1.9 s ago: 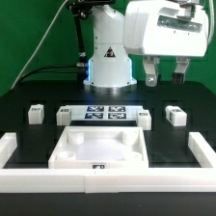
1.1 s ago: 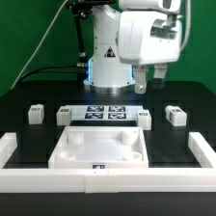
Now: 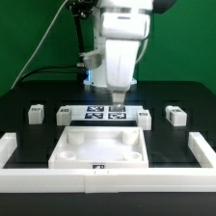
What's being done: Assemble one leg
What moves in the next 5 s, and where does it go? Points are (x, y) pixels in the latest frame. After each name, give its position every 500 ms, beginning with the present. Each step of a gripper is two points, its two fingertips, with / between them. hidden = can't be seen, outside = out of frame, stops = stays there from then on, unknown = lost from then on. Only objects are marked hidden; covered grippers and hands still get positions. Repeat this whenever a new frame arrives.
white square tabletop: (101, 148) (101, 148) (100, 149) (100, 150) (117, 150) (145, 151) (157, 152) stops
gripper: (119, 108)/(121, 100) (109, 132)/(110, 120) (109, 142)/(110, 128) (110, 136)/(110, 133) (110, 135)/(110, 134) (131, 135)/(130, 133) (155, 135)/(155, 134) (157, 141)/(153, 129) (156, 141)/(153, 126) (160, 112)/(167, 102) (157, 111)/(171, 103)

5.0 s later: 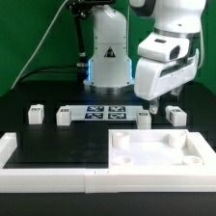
white table leg with tags: (176, 116) (176, 116) (176, 116) (176, 116) (176, 116) hidden hidden (180, 94) (181, 87) (179, 92) (183, 92)
gripper: (157, 111)/(171, 103) (164, 108)/(191, 107) (162, 106)/(187, 105) (163, 107)/(188, 105) (163, 114)/(188, 112) (166, 115)/(185, 114) (170, 114)/(181, 114) (173, 94)/(184, 93) (175, 85)/(187, 85) (173, 90)/(186, 89) (175, 89)/(188, 88)

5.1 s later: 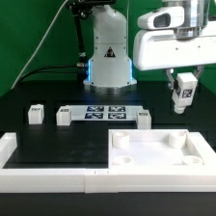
white table leg with tags: (184, 92) (188, 100) (189, 106) (193, 112) (193, 115) (195, 128) (195, 133) (196, 137) (194, 141) stops
gripper: (176, 88)/(189, 87) (179, 98)/(194, 96) (178, 103)/(193, 100) (182, 110)/(197, 107) (182, 110)/(197, 107) (183, 123)/(199, 120) (184, 126)/(199, 123) (185, 132)/(200, 129) (183, 136)/(198, 133) (174, 137)/(206, 131) (177, 127)/(213, 121)

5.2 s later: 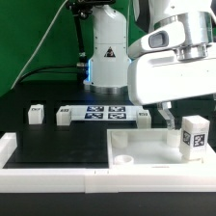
gripper: (178, 128)/(214, 121) (172, 132)/(207, 123) (172, 132)/(207, 124) (178, 136)/(210, 128) (186, 134)/(203, 130) (181, 133)/(200, 133) (180, 131)/(195, 136) (176, 130)/(208, 138) (177, 134)/outside (179, 138)/(214, 130) (189, 136)/(205, 132)

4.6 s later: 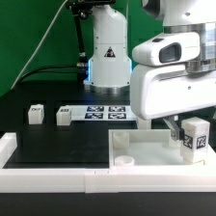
gripper: (180, 138)/(214, 130) (188, 136)/(205, 132) (183, 134)/(201, 136) (181, 133)/(195, 138) (178, 132)/(214, 138) (177, 136)/outside (182, 136)/(212, 131) (186, 135)/(205, 133) (183, 133)/(198, 137) (183, 132)/(195, 138) (178, 131)/(214, 138)

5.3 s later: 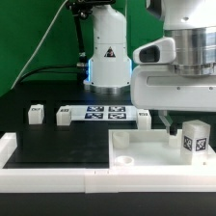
white square tabletop: (157, 152) (157, 152) (157, 152) (157, 152) (157, 152) (157, 152) (157, 152) (157, 152) (156, 151) (153, 150) (146, 146)
white table leg with tags: (195, 145) (195, 145) (194, 145) (194, 145) (194, 145) (194, 145) (194, 145) (194, 145) (193, 145) (189, 145) (181, 143)
gripper: (177, 134)/outside (180, 137)/(214, 133) (186, 136)/(204, 134) (184, 135)/(202, 137) (185, 133)/(197, 139) (179, 131)/(208, 142) (179, 135)/outside (174, 140)/(210, 132) (183, 138)/(200, 134) (182, 136)/(201, 136) (172, 132)/(190, 137)

